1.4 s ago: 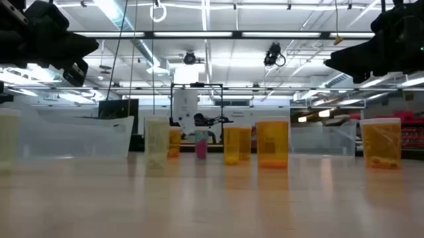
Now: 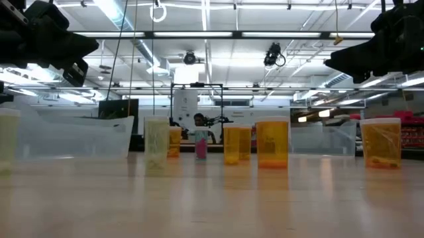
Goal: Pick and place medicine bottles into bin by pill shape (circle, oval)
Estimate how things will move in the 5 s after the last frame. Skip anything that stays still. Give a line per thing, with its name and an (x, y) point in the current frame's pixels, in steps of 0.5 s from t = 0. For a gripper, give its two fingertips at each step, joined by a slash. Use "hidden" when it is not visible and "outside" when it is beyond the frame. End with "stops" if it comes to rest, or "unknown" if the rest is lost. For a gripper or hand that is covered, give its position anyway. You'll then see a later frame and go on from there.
robot's left gripper: (97, 47)/(95, 45) (97, 47)/(95, 45) (97, 47)/(95, 45) (97, 47)/(95, 45) (97, 47)/(95, 45) (99, 47)/(97, 44) (107, 36)/(106, 35) (107, 21)/(107, 20) (112, 21)/(112, 20) (134, 35)/(134, 34) (114, 49)/(114, 47)

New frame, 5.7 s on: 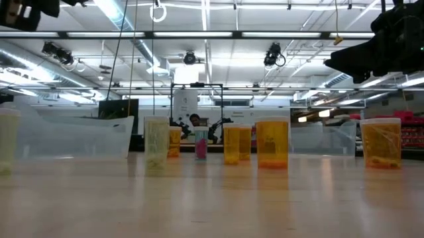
pale yellow pill bottle: (3, 141) (3, 141) (3, 141) (3, 141) (3, 141) (3, 141) (3, 141) (3, 141) (24, 130) (55, 112) (66, 95)
robot's left gripper: (54, 15)/(55, 14) outside outside outside outside outside outside/(13, 151) outside/(16, 151) (8, 149)/(22, 149) (55, 114)/(64, 115) (68, 101)/(74, 103)

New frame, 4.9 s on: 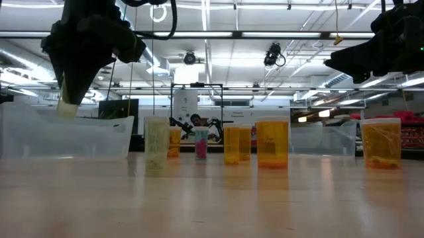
pale yellow pill bottle: (70, 96) (51, 89) (64, 86) (75, 88) (88, 74) (89, 58) (92, 53) (94, 67) (80, 110) (91, 131) (101, 135)
robot's left gripper: (68, 102)/(74, 104) (50, 91)/(54, 95) (64, 86)/(67, 91) (77, 86)/(78, 91) (90, 76)/(91, 80) (86, 57)/(93, 58) (95, 51)/(101, 53) (90, 72)/(95, 75) (82, 107)/(87, 110) (90, 134)/(97, 134) (102, 136)/(109, 136)

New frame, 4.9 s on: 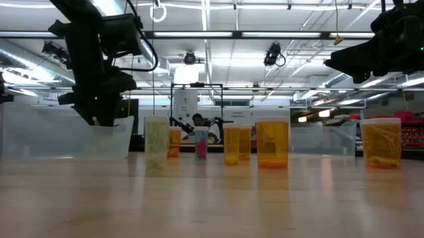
robot's left gripper: (102, 135)/(110, 135) (93, 147)/(101, 148) (91, 147)/(102, 148) (82, 148)/(94, 149) (65, 142)/(77, 143) (105, 97)/(119, 92) (138, 97)/(154, 83) (165, 108)/(184, 90) (157, 117)/(172, 105) (158, 122)/(167, 114) (164, 124)/(166, 121)

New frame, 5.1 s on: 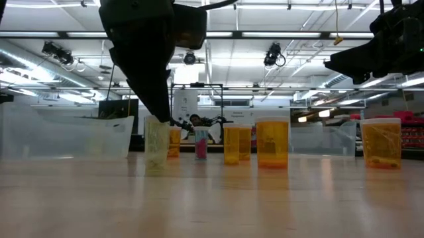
pale yellow pill bottle: (156, 143) (156, 143) (155, 142) (137, 131) (87, 99) (39, 87) (45, 87) (52, 88) (49, 100) (31, 130) (26, 137)
robot's left gripper: (164, 124)/(166, 121) (160, 124)/(160, 123) (159, 124)/(160, 123) (144, 117)/(146, 113) (87, 82)/(86, 79) (51, 72)/(48, 74) (69, 58)/(68, 59) (73, 61)/(73, 64) (54, 89)/(58, 90) (35, 119)/(40, 121) (31, 120)/(38, 121)

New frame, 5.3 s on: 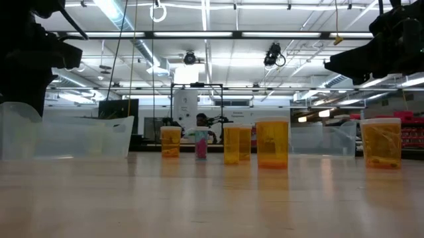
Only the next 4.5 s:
blue bottle with pink pills: (201, 143) (201, 143) (201, 143) (201, 143) (201, 143) (201, 143) (201, 143) (201, 142) (187, 126) (133, 118)
robot's left gripper: (30, 118)/(39, 121) (62, 90)/(72, 88) (111, 98)/(120, 94) (144, 124)/(153, 120) (183, 120)/(192, 117) (188, 136)/(199, 134) (202, 134)/(212, 131) (203, 134)/(208, 132) (192, 120)/(197, 116) (142, 109)/(147, 105)

